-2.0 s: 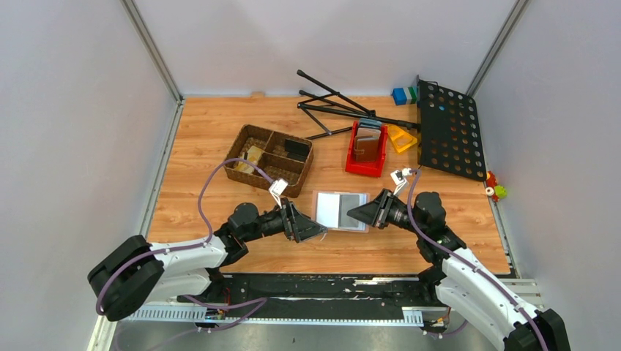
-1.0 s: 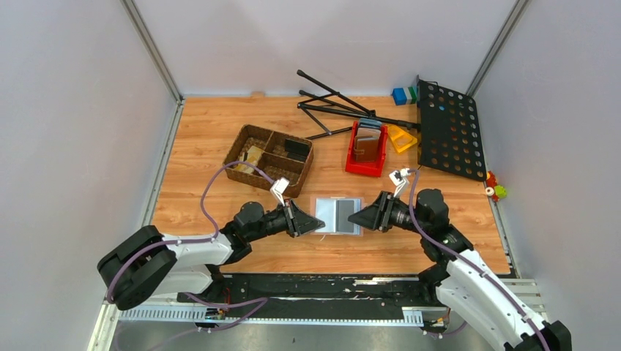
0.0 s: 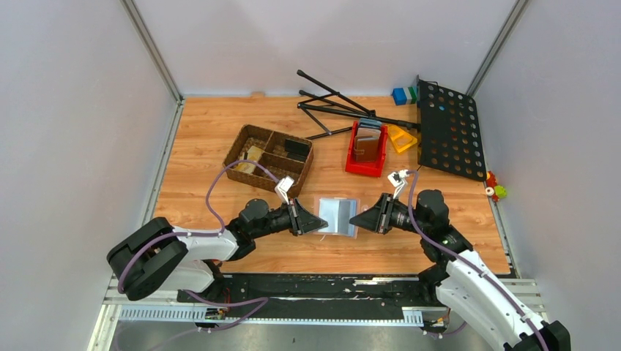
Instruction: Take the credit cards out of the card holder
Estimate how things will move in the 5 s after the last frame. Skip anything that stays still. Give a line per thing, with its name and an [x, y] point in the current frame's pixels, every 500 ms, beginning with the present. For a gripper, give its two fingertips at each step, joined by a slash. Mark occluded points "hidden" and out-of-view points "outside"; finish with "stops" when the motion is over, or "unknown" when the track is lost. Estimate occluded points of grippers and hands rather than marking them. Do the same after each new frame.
pink card holder with clear sleeves: [337, 216] [337, 216] [338, 218] [344, 221] [346, 223] [346, 224] [345, 225] [346, 225] [344, 223] [342, 221] [340, 220]
black credit card: [344, 217] [344, 217] [344, 219] [343, 221] [344, 222] [346, 224] [345, 224] [343, 224] [337, 222] [331, 220] [330, 219]
robot's left gripper: [328, 223]/[328, 223] [329, 222]/[329, 222] [327, 225]/[327, 225] [332, 227]/[332, 227] [337, 229]/[338, 230] [333, 227]/[344, 233] [339, 229]/[352, 234] [338, 229]/[349, 233] [337, 229]/[340, 230] [328, 227]/[328, 227] [327, 227]/[327, 227]
robot's right gripper: [350, 220]/[351, 220] [348, 219]/[349, 219] [350, 223]/[353, 223] [346, 224]/[353, 224] [346, 229]/[350, 229] [348, 230]/[350, 230] [347, 231]/[350, 231] [355, 230]/[358, 230] [353, 229]/[356, 229] [356, 228]/[369, 227] [348, 225]/[355, 224]

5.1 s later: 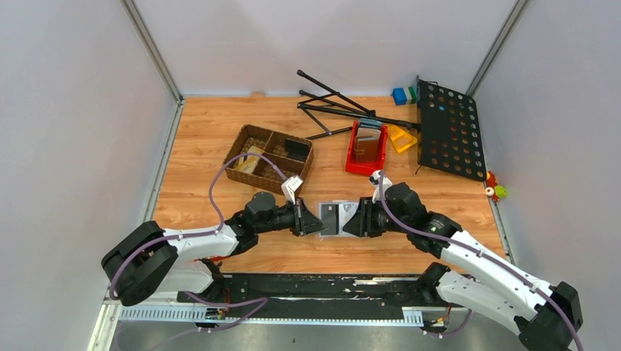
pink card holder with clear sleeves: [340, 219] [340, 218] [343, 216] [342, 215] [337, 215] [331, 215] [317, 215] [304, 219] [297, 223] [292, 225] [292, 225]
black credit card: [330, 219] [331, 218] [333, 216] [334, 215] [336, 216] [339, 216] [342, 214] [341, 204] [332, 175] [316, 147] [303, 133]
silver credit card: [349, 218] [353, 216] [357, 214] hidden hidden hidden [327, 214] [312, 219] [302, 223] [296, 224] [296, 224]
robot's left gripper: [328, 227]/[328, 227] [331, 226]/[331, 226] [334, 225]/[334, 225] [334, 224]/[334, 224] [331, 224]/[331, 224] [323, 221]/[323, 221] [313, 222]/[313, 222] [301, 226]/[301, 226] [289, 230]/[289, 230] [281, 233]/[281, 233] [280, 232]/[280, 232]
robot's right gripper: [344, 228]/[350, 227] [343, 221]/[346, 222] [342, 218]/[342, 218] [343, 217]/[343, 217] [345, 219]/[345, 219] [346, 217]/[347, 217] [350, 216]/[351, 216] [349, 206]/[350, 206] [339, 177]/[340, 177] [323, 144]/[323, 144] [309, 132]/[309, 131]

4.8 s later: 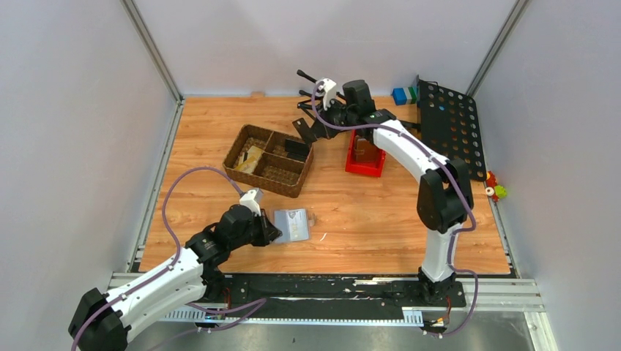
pink card holder with clear sleeves: [291, 225] [294, 225] [297, 226] [300, 226] [307, 223] [312, 220] [313, 216] [316, 211] [319, 209] [322, 208] [324, 208]
black credit card: [304, 131] [301, 137] [299, 142] [296, 148] stops
silver credit card: [295, 224] [298, 225] [301, 225] [305, 226] [315, 223] [321, 219] [323, 215] [327, 210] [331, 208] stops
robot's left gripper: [281, 232]/[281, 232] [279, 231]/[279, 231] [281, 231]/[281, 231] [290, 233]/[290, 233] [301, 229]/[301, 229] [307, 225]/[307, 225] [309, 223]/[309, 223] [311, 217]/[311, 217] stops
robot's right gripper: [312, 130]/[313, 130] [305, 138]/[306, 137] [312, 152]/[327, 138] [338, 179]/[360, 166] [344, 209]/[362, 199] [341, 211]/[357, 203] [342, 219]/[356, 215] [342, 222]/[353, 222] [341, 214]/[348, 219] [343, 206]/[342, 209] [346, 207]/[345, 208]

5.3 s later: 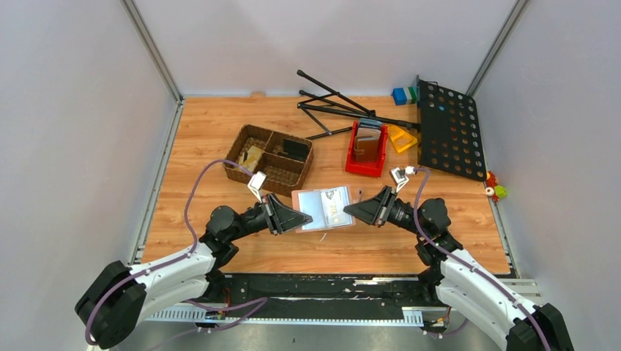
robot's left gripper: [312, 218]/[312, 218] [312, 218]/[314, 220] [314, 219]/[314, 219] [314, 219]/[314, 219] [315, 219]/[315, 219] [294, 208]/[301, 208] [309, 219]/[315, 221] [325, 224]/[328, 225] [321, 218]/[323, 218] stops
robot's right gripper: [344, 208]/[344, 208] [343, 210]/[343, 210] [339, 215]/[340, 215] stops

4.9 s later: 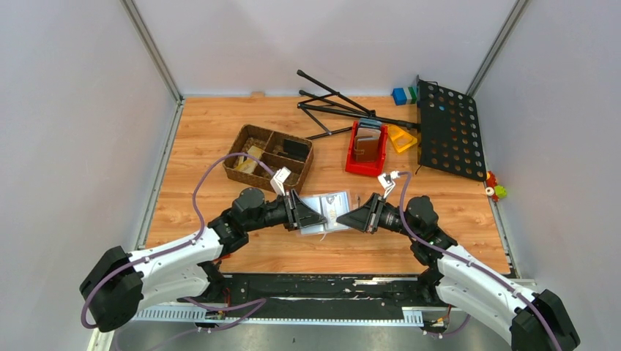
silver credit card: [332, 211] [333, 206] [332, 206] [331, 208] [329, 210] [326, 212] [324, 213] [323, 214] [322, 214] [321, 214] [316, 214]

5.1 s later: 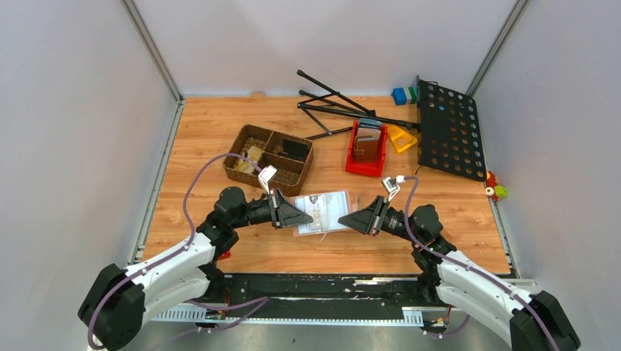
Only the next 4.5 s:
pink card holder with clear sleeves: [322, 212] [339, 209] [349, 203] [353, 203] [356, 205] [342, 203] [327, 204] [316, 210] [311, 215] [310, 215]
silver credit card: [315, 213] [295, 189] [279, 176] [281, 176] stops
robot's left gripper: [312, 217]/[312, 217] [292, 196]/[292, 196] [279, 181]/[279, 181] [281, 173]/[281, 173] [275, 171]/[279, 168] [280, 188]/[293, 189] [296, 210]/[305, 211] stops
robot's right gripper: [339, 219]/[339, 219] [353, 218]/[354, 218] [360, 212]/[362, 212] [367, 212]/[369, 211] [368, 215]/[370, 214] [353, 210]/[354, 210] [342, 209]/[343, 209] [330, 218]/[331, 218] [330, 217]/[334, 215] [330, 221]/[342, 218]

